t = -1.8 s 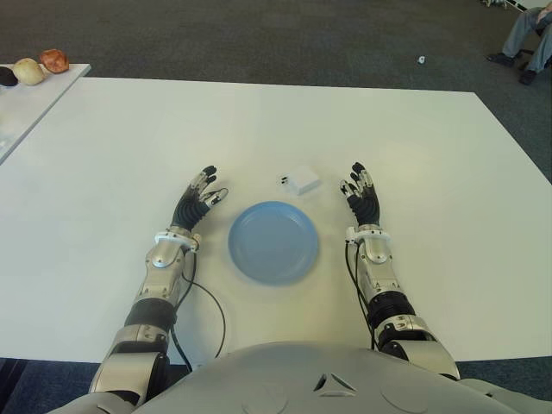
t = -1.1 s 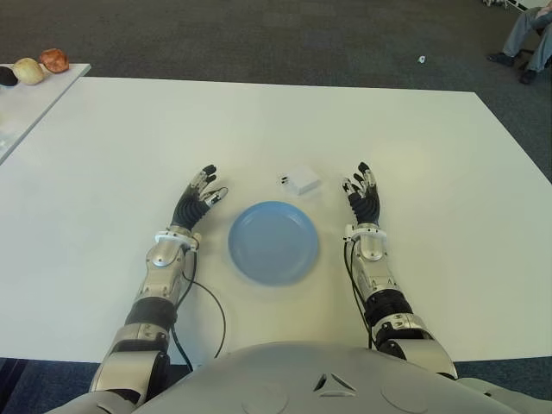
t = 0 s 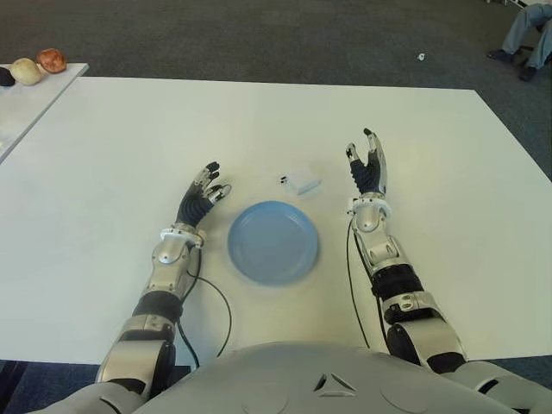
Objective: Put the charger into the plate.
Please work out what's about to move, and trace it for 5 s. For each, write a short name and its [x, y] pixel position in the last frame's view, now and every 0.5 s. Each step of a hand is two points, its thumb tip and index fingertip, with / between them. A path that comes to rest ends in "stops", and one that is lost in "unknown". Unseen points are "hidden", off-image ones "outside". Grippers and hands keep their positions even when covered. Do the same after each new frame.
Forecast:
left robot hand: [229, 186]/[216, 164] [231, 186]/[218, 163] [232, 187]/[219, 163] [234, 188]/[220, 165] [234, 191]/[220, 167] [234, 193]/[221, 168] [234, 193]/[220, 169] [234, 193]/[220, 169] [231, 191]/[217, 167] [223, 183]/[208, 162] [217, 177]/[202, 158]
right robot hand: [350, 145]/[366, 129] [321, 149]/[333, 136] [310, 157]/[321, 144] [301, 166]/[310, 154] [298, 167]/[308, 154] [295, 167]/[305, 155] [292, 166]/[302, 154] [287, 164]/[297, 150] [285, 163]/[295, 147] [285, 169]/[296, 153] [283, 174]/[294, 158]

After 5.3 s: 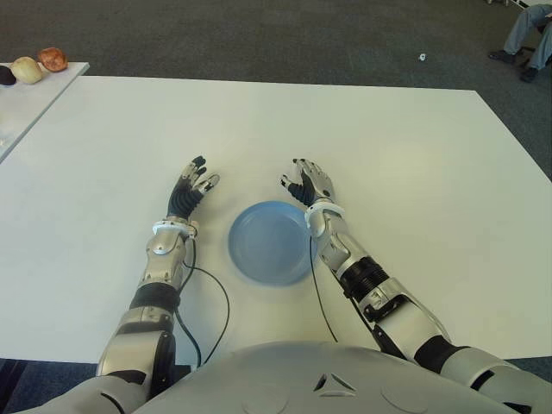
blue plate: [273, 243] [273, 240] [279, 237] [278, 237] [266, 246] [260, 250] stops
right robot hand: [283, 177]/[294, 160] [283, 179]/[294, 162] [283, 179]/[293, 164] [283, 179]/[294, 163] [283, 177]/[297, 161] [286, 175]/[301, 159] [290, 173]/[304, 157] [294, 171]/[308, 155] [294, 169]/[308, 155] [292, 169]/[305, 155] [288, 168]/[303, 154]

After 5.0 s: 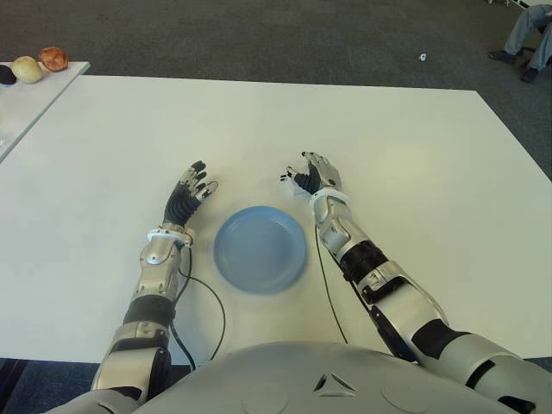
right robot hand: [288, 168]/[303, 154] [285, 171]/[299, 155] [285, 176]/[299, 159] [284, 181]/[299, 162] [287, 184]/[300, 163] [289, 188]/[301, 163] [290, 190]/[301, 164] [287, 187]/[300, 163] [285, 184]/[298, 162] stops

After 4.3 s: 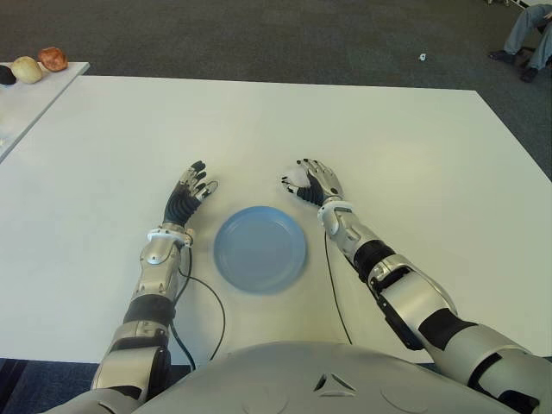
white charger: [301, 180] [301, 180] [300, 180] [300, 180] [300, 180] [300, 180] [299, 179] [299, 179] [305, 190] [309, 197] [310, 198]
left robot hand: [216, 183]/[202, 162] [216, 183]/[202, 162] [216, 183]/[202, 162] [216, 183]/[201, 162] [213, 183]/[199, 162] [211, 183]/[197, 161] [210, 183]/[197, 161] [210, 182]/[197, 160] [210, 183]/[196, 160] [209, 181]/[195, 158] [206, 178]/[191, 155]
right robot hand: [283, 182]/[298, 161] [283, 182]/[297, 162] [282, 183]/[296, 163] [282, 183]/[296, 164] [282, 183]/[295, 163] [281, 183]/[294, 163] [281, 182]/[293, 162] [281, 182]/[295, 159] [281, 189]/[299, 168] [283, 190]/[304, 172] [285, 188]/[307, 169]

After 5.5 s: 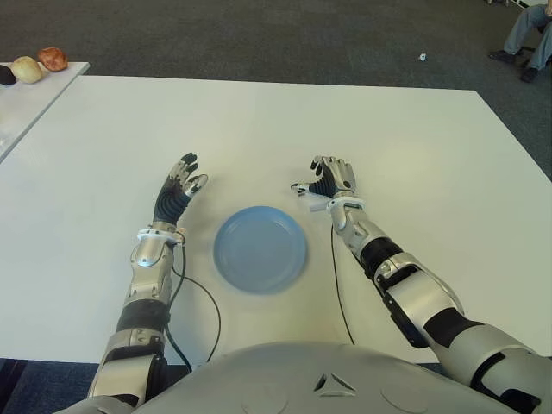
white charger: [317, 198] [321, 198] [328, 197] [336, 196] [342, 195] stops
right robot hand: [292, 186]/[312, 167] [295, 187]/[315, 167] [302, 186]/[321, 163] [310, 184]/[329, 160] [317, 183]/[335, 159] [318, 181]/[336, 157] [318, 177]/[337, 154] [315, 173]/[334, 145] [313, 173]/[329, 142] [320, 189]/[329, 158] [332, 207]/[335, 172]

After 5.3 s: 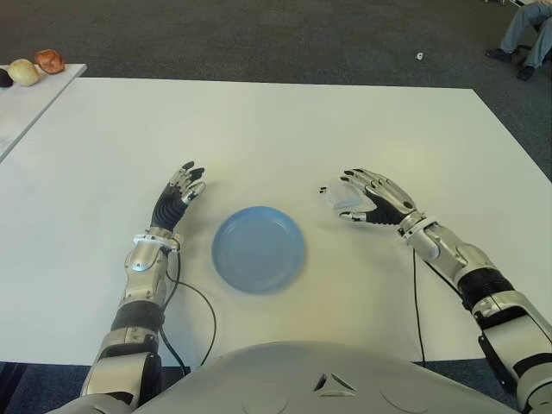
right robot hand: [340, 215]/[341, 178] [343, 213]/[344, 174] [341, 211]/[343, 172] [335, 206]/[339, 169] [327, 200]/[332, 164] [320, 195]/[326, 160] [319, 198]/[324, 164] [319, 203]/[323, 169] [319, 206]/[323, 172] [320, 209]/[323, 174] [320, 210]/[323, 175]

